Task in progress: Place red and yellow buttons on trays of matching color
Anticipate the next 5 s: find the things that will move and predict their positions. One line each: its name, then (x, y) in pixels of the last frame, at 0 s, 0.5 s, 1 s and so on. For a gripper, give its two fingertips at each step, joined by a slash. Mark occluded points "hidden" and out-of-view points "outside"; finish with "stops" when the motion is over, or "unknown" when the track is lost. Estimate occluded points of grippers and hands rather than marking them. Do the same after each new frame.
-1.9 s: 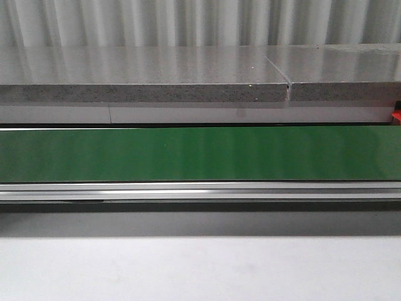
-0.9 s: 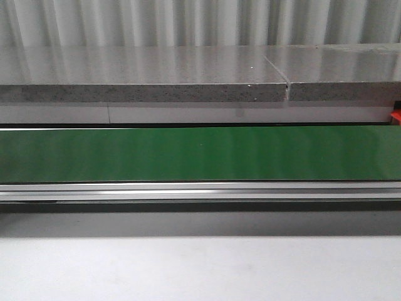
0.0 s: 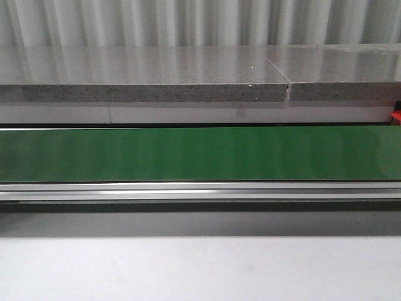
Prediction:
yellow push button: hidden hidden (2, 147) (8, 136) (18, 129) (35, 128) (54, 128) (75, 128) (94, 127) (116, 127) (138, 127)

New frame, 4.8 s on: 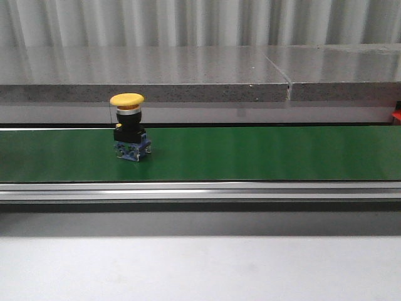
yellow push button: (130, 127) (150, 127) (170, 127) (190, 127) (208, 127) (228, 126) (249, 126) (269, 126) (282, 125) hidden hidden
red push button: hidden hidden hidden (3, 136) (11, 132) (30, 131) (50, 131) (69, 130) (89, 130) (108, 130) (127, 130)
black robot gripper: outside outside outside outside outside outside outside (267, 103)/(313, 102) (265, 122)/(297, 120) outside outside

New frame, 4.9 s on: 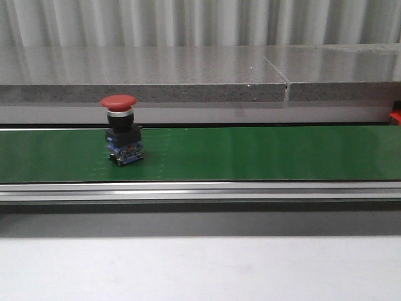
red push button: (123, 130) (144, 130) (164, 129) (184, 129) (204, 129) (223, 129) (244, 129) (265, 128) (286, 128) (324, 107) (361, 86)
black robot gripper: outside outside outside outside outside outside outside (378, 92)/(396, 84) (325, 97)/(372, 88) (347, 84)/(382, 79) (369, 71)/(393, 69)

